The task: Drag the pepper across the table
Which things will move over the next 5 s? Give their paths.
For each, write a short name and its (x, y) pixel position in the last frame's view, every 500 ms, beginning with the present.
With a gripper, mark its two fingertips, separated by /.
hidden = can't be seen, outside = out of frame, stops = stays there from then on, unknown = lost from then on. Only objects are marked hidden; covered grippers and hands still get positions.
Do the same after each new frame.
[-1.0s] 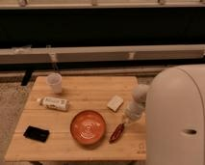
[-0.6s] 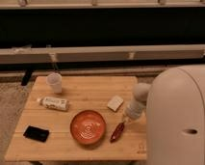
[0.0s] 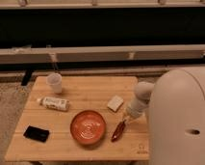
dark red pepper: (119, 131) (120, 130) (121, 130) (122, 130) (124, 129) (125, 129) (126, 129) (128, 128) (129, 126) (131, 124) (132, 121)
robot's right gripper: (123, 119)/(126, 121) (124, 118)/(127, 121) (125, 118)/(128, 120) (126, 118)/(129, 120) (127, 118)/(130, 120) (128, 117)/(131, 119) (129, 117)/(132, 119) (130, 115)/(133, 118) (132, 114)/(135, 116) (133, 112)/(136, 114) (134, 109)/(137, 111)

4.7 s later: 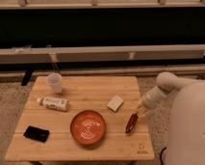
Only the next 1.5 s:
dark red pepper: (132, 123) (131, 120) (131, 118) (131, 116)
robot's right gripper: (134, 111)/(137, 113) (134, 109)/(137, 111) (132, 106)/(137, 109) (128, 102)/(139, 109)

